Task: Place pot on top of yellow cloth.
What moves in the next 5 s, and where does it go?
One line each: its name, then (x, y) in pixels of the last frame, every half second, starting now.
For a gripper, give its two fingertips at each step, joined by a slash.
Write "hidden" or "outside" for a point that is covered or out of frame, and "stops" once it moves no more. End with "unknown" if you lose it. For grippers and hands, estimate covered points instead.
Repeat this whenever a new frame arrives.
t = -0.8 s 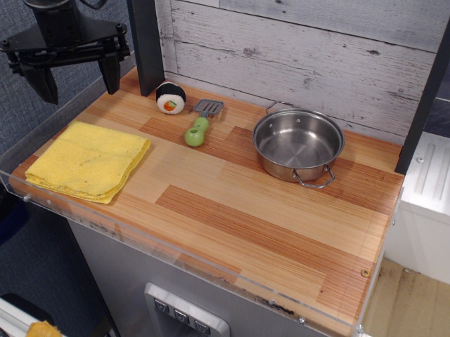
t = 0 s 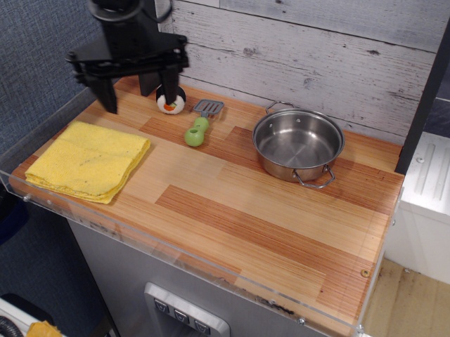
steel pot: (298, 145) (298, 145) (298, 145) (298, 145) (301, 145) (304, 144) (281, 126) (235, 107) (142, 102) (93, 120) (77, 144)
black gripper: (114, 114)/(172, 105) (169, 135)/(222, 125) (214, 149)/(263, 138) (233, 154)/(282, 147) (247, 154)/(273, 151) (254, 153)/(268, 152) (233, 125)/(245, 123) (189, 95)/(200, 94) (93, 95)/(104, 94) (44, 116)/(56, 114) (26, 143)/(39, 141)

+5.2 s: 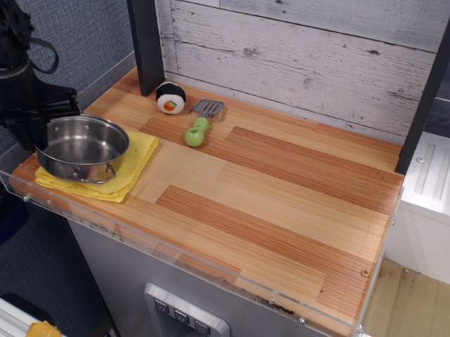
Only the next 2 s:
steel pot: (82, 148) (90, 145) stops
yellow cloth: (97, 161) (111, 156) stops
black gripper: (30, 151)/(43, 149) (43, 160)/(56, 158) (30, 171)/(67, 165) (27, 151)/(72, 144) (24, 132)/(76, 122)

